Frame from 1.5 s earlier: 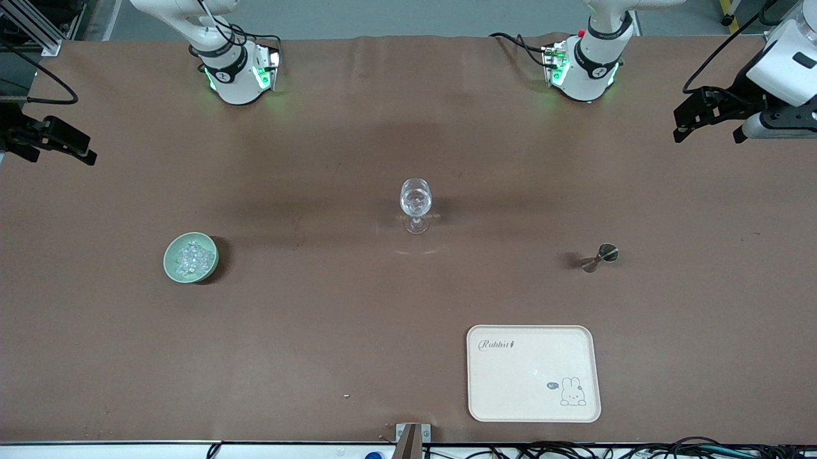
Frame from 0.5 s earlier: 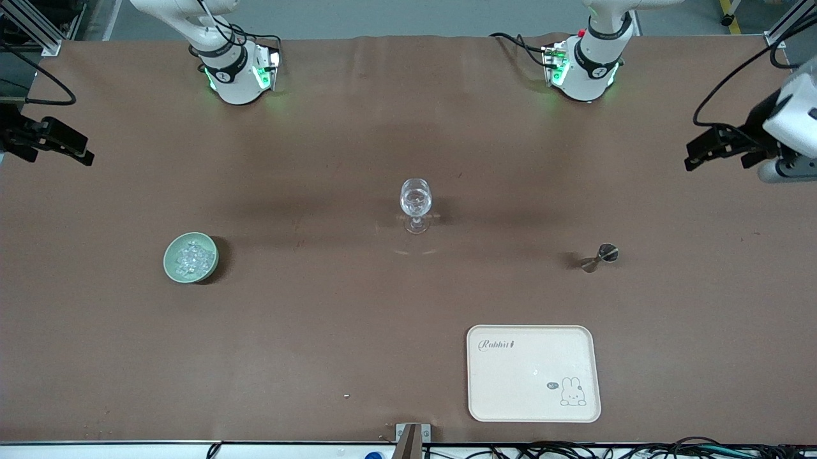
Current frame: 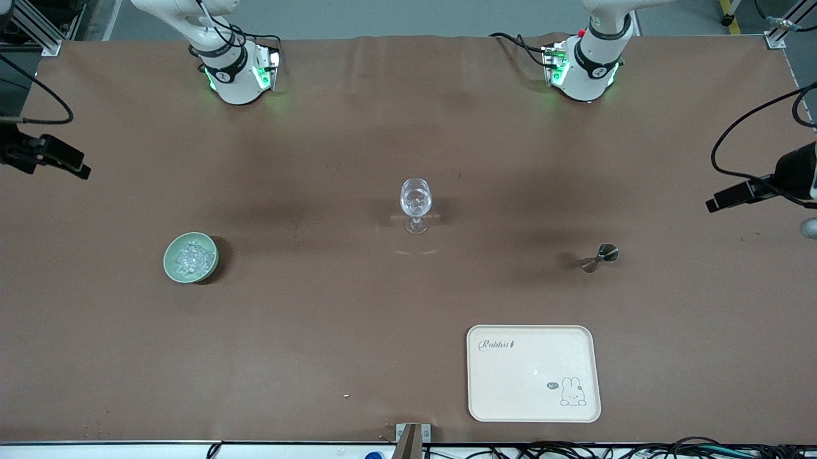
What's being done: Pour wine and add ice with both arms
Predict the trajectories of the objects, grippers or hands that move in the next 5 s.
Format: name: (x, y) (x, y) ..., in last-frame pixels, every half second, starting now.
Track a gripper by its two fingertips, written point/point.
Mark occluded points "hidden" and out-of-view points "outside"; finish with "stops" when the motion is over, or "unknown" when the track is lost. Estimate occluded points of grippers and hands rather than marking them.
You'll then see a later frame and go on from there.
robot's left gripper: (709, 207)/(751, 197) (686, 251)/(702, 218) (668, 272)/(670, 236) (639, 277)/(639, 242) (626, 275)/(625, 242) (612, 275)/(610, 243) (604, 274)/(602, 244) (598, 273)/(596, 246) (593, 273)/(591, 248) stops
robot's right gripper: (36, 169)/(86, 174) (72, 209)/(115, 215) (99, 242)/(138, 247) (118, 261)/(154, 266) (141, 276)/(174, 280) (162, 265)/(192, 268) (174, 253)/(203, 255) (177, 251)/(202, 253) (175, 255)/(197, 257) stops

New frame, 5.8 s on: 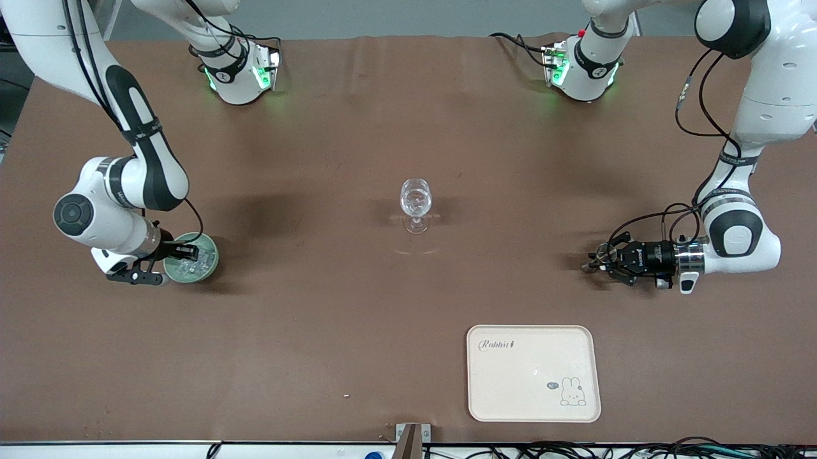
steel jigger: (599, 258) (590, 257) (564, 254) (532, 245) (503, 231) (471, 213) (458, 189) (444, 175) (433, 170) (422, 166) (416, 163)
clear ice cube: (195, 259) (192, 259) (174, 260) (127, 239) (91, 203) (73, 182) stops
robot's left gripper: (589, 265)/(588, 257) (580, 264)/(580, 256) (556, 258)/(557, 250) (521, 251)/(522, 243) (495, 238)/(496, 230) (462, 221)/(463, 213) (450, 197)/(451, 189) (440, 180)/(440, 172) (429, 171)/(429, 162) (419, 165)/(418, 156) (414, 162)/(413, 154)
robot's right gripper: (179, 255)/(194, 257) (182, 256)/(191, 257) (167, 259)/(176, 259) (119, 236)/(130, 237) (83, 195)/(96, 196) (68, 177)/(81, 178) stops

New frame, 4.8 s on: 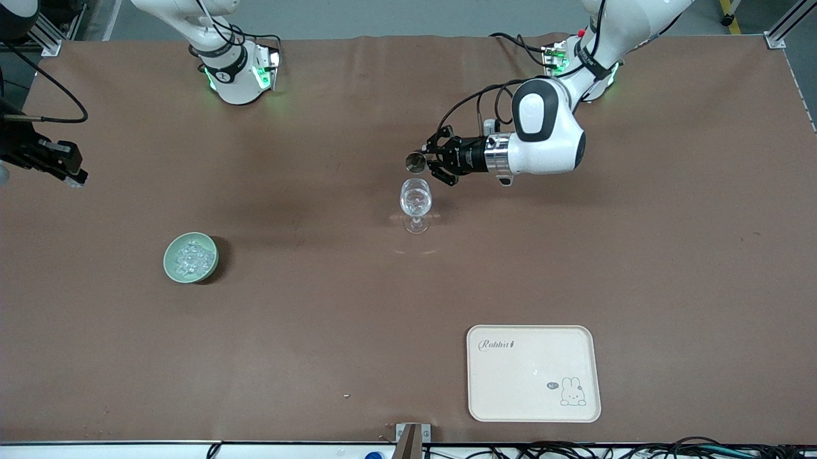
steel jigger: (416, 163) (416, 163) (416, 161) (415, 159) (413, 159) (413, 158) (415, 159) (414, 158) (416, 159) (450, 180) (491, 205)
clear ice cube: (75, 182) (77, 182) (77, 182) (78, 181) (78, 181) (78, 181) (78, 181) (78, 181) (78, 181) (130, 195) (190, 212)
robot's left gripper: (415, 162)/(413, 153) (414, 162)/(412, 154) (414, 162)/(412, 154) (409, 160)/(406, 154) (407, 158)/(404, 152) (408, 159)/(405, 153) (410, 161)/(406, 155) (409, 159)/(406, 153) (410, 161)/(407, 155) (424, 170)/(421, 162) (467, 201)/(465, 191)
robot's right gripper: (71, 178)/(84, 179) (71, 177)/(84, 178) (72, 177)/(84, 178) (73, 176)/(85, 177) (73, 176)/(85, 177) (73, 176)/(86, 177) (73, 176)/(86, 177) (73, 176)/(86, 177) (74, 176)/(86, 177) (83, 178)/(96, 179) (152, 209)/(164, 207)

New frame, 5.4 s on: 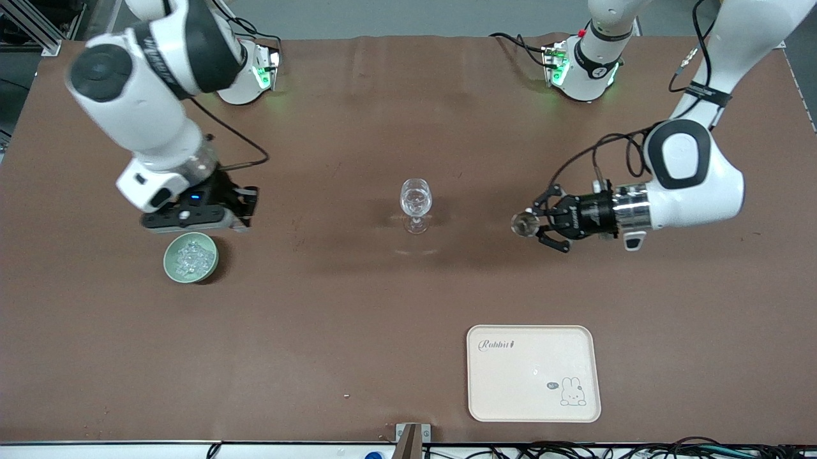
steel jigger: (523, 224) (557, 263) (590, 301) (594, 325) (587, 335) (583, 341) (578, 346) stops
clear ice cube: (240, 226) (312, 217) (383, 209) (415, 201) stops
robot's left gripper: (515, 229)/(513, 220) (559, 275)/(557, 264) (591, 319)/(588, 309) (587, 335)/(583, 326) (579, 346)/(576, 338) (576, 353)/(572, 345) (569, 355)/(565, 347) (569, 356)/(565, 347) (586, 368)/(570, 335) (618, 366)/(600, 329) (652, 341)/(640, 301)
robot's right gripper: (235, 224)/(246, 223) (321, 218)/(332, 218) (383, 203)/(393, 203) (400, 194)/(410, 194) (409, 185)/(419, 185) (408, 187)/(418, 187) (403, 187)/(424, 187) (395, 186)/(432, 186) (378, 205)/(419, 207) (273, 236)/(317, 242) (174, 243)/(218, 255)

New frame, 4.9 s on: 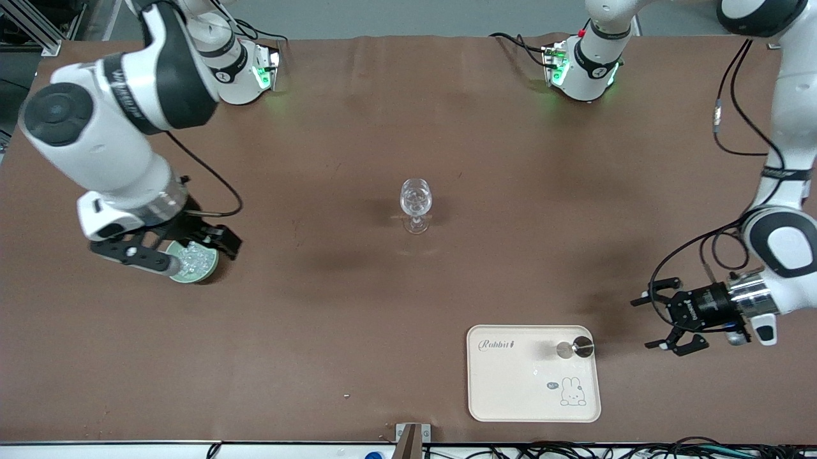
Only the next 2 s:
robot's left gripper: (646, 346)/(632, 307) (681, 303)/(681, 263) (672, 252)/(694, 220) (671, 194)/(720, 182) (676, 153)/(731, 147)
robot's right gripper: (191, 244)/(234, 256) (97, 227)/(145, 234) (65, 188)/(117, 194) (44, 165)/(99, 172) (42, 146)/(98, 152)

